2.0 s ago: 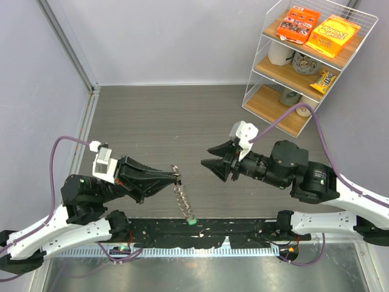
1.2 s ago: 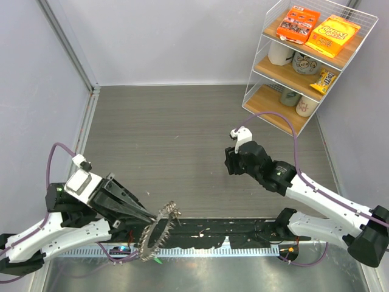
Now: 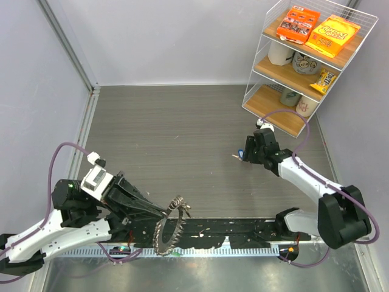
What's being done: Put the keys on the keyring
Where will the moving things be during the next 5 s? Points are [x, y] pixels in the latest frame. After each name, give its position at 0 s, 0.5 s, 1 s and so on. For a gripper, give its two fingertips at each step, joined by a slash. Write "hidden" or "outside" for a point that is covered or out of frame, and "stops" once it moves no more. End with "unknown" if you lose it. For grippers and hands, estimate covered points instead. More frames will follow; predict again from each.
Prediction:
large metal keyring disc: [170, 226] [165, 224] [168, 225] [173, 223] [171, 222] [170, 220] [175, 215] [179, 212] [182, 196] [181, 189] [182, 189]
key with blue tag: [239, 155] [239, 155] [239, 155] [238, 155] [235, 156] [225, 167] [216, 182] [219, 189] [208, 189] [198, 185] [193, 185]
robot's left gripper: [165, 213]/[165, 213] [168, 211]/[168, 211] [170, 211]/[170, 211] [170, 211]/[170, 211] [171, 210]/[171, 210] [174, 207]/[174, 207] [173, 203]/[173, 203] [180, 200]/[180, 200] [184, 180]/[184, 180] [183, 174]/[183, 174] [183, 174]/[183, 174]
robot's right gripper: [244, 156]/[253, 157] [243, 160]/[250, 161] [244, 159]/[248, 161] [244, 159]/[245, 160] [245, 154]/[245, 154] [225, 164]/[225, 164] [220, 179]/[220, 178] [223, 186]/[222, 186] [212, 186]/[212, 186] [194, 177]/[194, 177] [191, 177]/[190, 177]

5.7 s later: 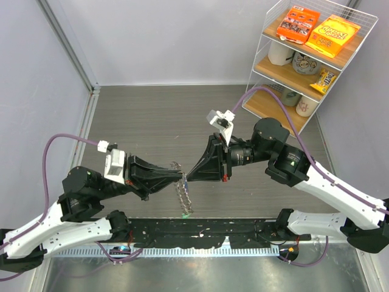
large metal keyring disc: [183, 189] [185, 189] [187, 189] [187, 182] [186, 176] [183, 175] [179, 176] [174, 169] [160, 172] [155, 174] [163, 175]
key with blue tag: [186, 184] [189, 182] [192, 180] [191, 176] [188, 173] [182, 175] [175, 178] [169, 174] [153, 174] [142, 173] [142, 173]
robot's left gripper: [182, 174]/[182, 174] [182, 176]/[182, 176] [186, 176]/[186, 176] [187, 169]/[187, 169] [185, 163]/[185, 163] [179, 162]/[179, 162] [177, 163]/[177, 163] [173, 164]/[173, 164] [163, 161]/[163, 161] [148, 159]/[148, 159] [148, 159]/[148, 159]
robot's right gripper: [187, 177]/[187, 176] [188, 174]/[188, 174] [188, 172]/[188, 172] [184, 168]/[184, 167] [179, 163]/[179, 163] [173, 165]/[173, 165] [170, 168]/[170, 167] [190, 185]/[193, 179] [205, 164]/[209, 149] [191, 156]/[192, 137] [186, 160]/[183, 137]

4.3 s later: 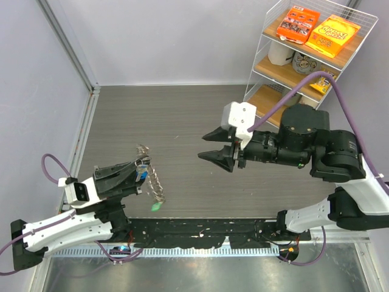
large metal keyring disc: [151, 174] [163, 174] [164, 176] [163, 178] [160, 180] [159, 181] [160, 181] [159, 182] [168, 183] [179, 184] [182, 187]
key with blue tag: [142, 173] [142, 173] [143, 173] [144, 174] [145, 175] [145, 176] [145, 176] [146, 179] [160, 177] [173, 177] [178, 177]
robot's left gripper: [147, 159]/[147, 159] [149, 159]/[149, 159] [150, 160]/[150, 160] [153, 161]/[153, 161] [156, 162]/[156, 162] [154, 164]/[154, 164] [154, 164]/[154, 164] [154, 166]/[154, 166] [149, 165]/[150, 174] [142, 165]/[142, 180] [157, 159]/[157, 176]
robot's right gripper: [199, 155]/[203, 138] [187, 159]/[185, 136] [171, 165]/[166, 143] [165, 167]/[161, 149] [159, 168]/[156, 154] [156, 165]/[154, 156] [153, 165]/[152, 159] [153, 164]/[153, 163] [160, 166]/[160, 165] [175, 164]/[175, 164] [180, 168]/[180, 167]

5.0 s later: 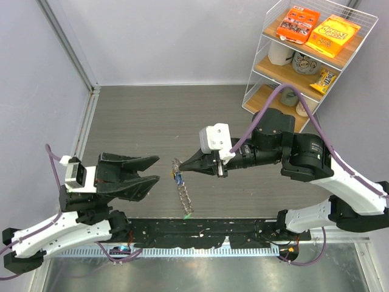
large metal keyring disc: [182, 187] [186, 184] [187, 184] [186, 186] [192, 206] [208, 216] stops
key with blue tag: [178, 177] [178, 176] [181, 174] [182, 176] [185, 198] [218, 213] [222, 214] stops
robot's left gripper: [158, 159]/[158, 176] [176, 160]/[177, 172] [178, 165]/[178, 167] [179, 166]/[179, 167] [183, 168]/[183, 168] [174, 169]/[174, 169] [174, 173]/[174, 173] [174, 173]/[174, 173] [173, 174]/[173, 174] [170, 175]/[170, 176] [168, 176]/[168, 177]
robot's right gripper: [180, 168]/[180, 167] [183, 166]/[183, 165] [183, 165]/[183, 164] [183, 165]/[183, 164] [181, 162]/[181, 161] [194, 166]/[194, 161] [214, 175]/[222, 161] [223, 198]/[233, 192] [224, 211]/[232, 207] [222, 214]/[228, 213] [221, 213]/[226, 212]

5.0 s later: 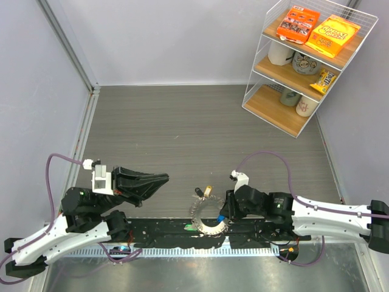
large metal keyring disc: [210, 216] [210, 216] [209, 216] [208, 215] [204, 213] [206, 209] [215, 203] [224, 204] stops
key with blue tag: [221, 217] [221, 216] [220, 215] [220, 214] [218, 209] [218, 204] [221, 201] [235, 206] stops
robot's left gripper: [168, 176]/[168, 177] [168, 176]/[168, 177] [166, 176]/[166, 177] [164, 176]/[164, 177] [166, 176]/[166, 177] [168, 178]/[168, 179] [167, 180]/[167, 182] [170, 180]/[170, 183] [170, 180]/[171, 184] [171, 181]/[171, 185] [169, 185]/[169, 189]
robot's right gripper: [221, 213]/[226, 212] [225, 215]/[230, 213] [224, 215]/[229, 214] [225, 213]/[226, 213] [223, 207]/[223, 207] [216, 198]/[216, 197] [206, 185]/[207, 185] [212, 180]/[214, 177] [228, 199]/[237, 196] [235, 200]/[247, 200] [240, 197]/[253, 196]

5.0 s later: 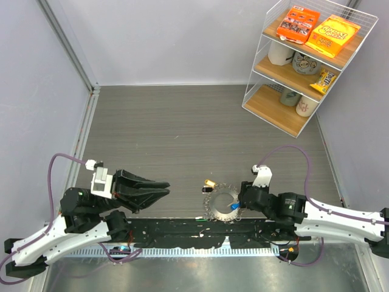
large metal keyring disc: [223, 203] [223, 203] [222, 203] [222, 203] [221, 202] [221, 202] [218, 200] [206, 195] [217, 197] [214, 195] [213, 191]
key with blue tag: [235, 206] [234, 206] [232, 206] [232, 205] [231, 204] [228, 201] [215, 195] [209, 192] [215, 190] [214, 189] [210, 188]
robot's left gripper: [169, 185]/[169, 189] [170, 187]/[170, 192] [170, 187]/[170, 192] [170, 187]/[170, 193] [171, 188]/[170, 193] [171, 188]/[170, 193] [170, 189]/[169, 196] [182, 183]/[180, 197] [198, 185]/[197, 197] [203, 184]/[201, 195] [207, 181]/[206, 192]
robot's right gripper: [240, 197]/[253, 196] [234, 195]/[247, 193] [234, 201]/[245, 200] [235, 203]/[244, 203] [238, 203]/[240, 203] [238, 200]/[238, 200] [220, 190]/[221, 189] [215, 184]/[215, 183] [215, 179]/[215, 178] [216, 177]/[216, 176] [212, 175]/[212, 174]

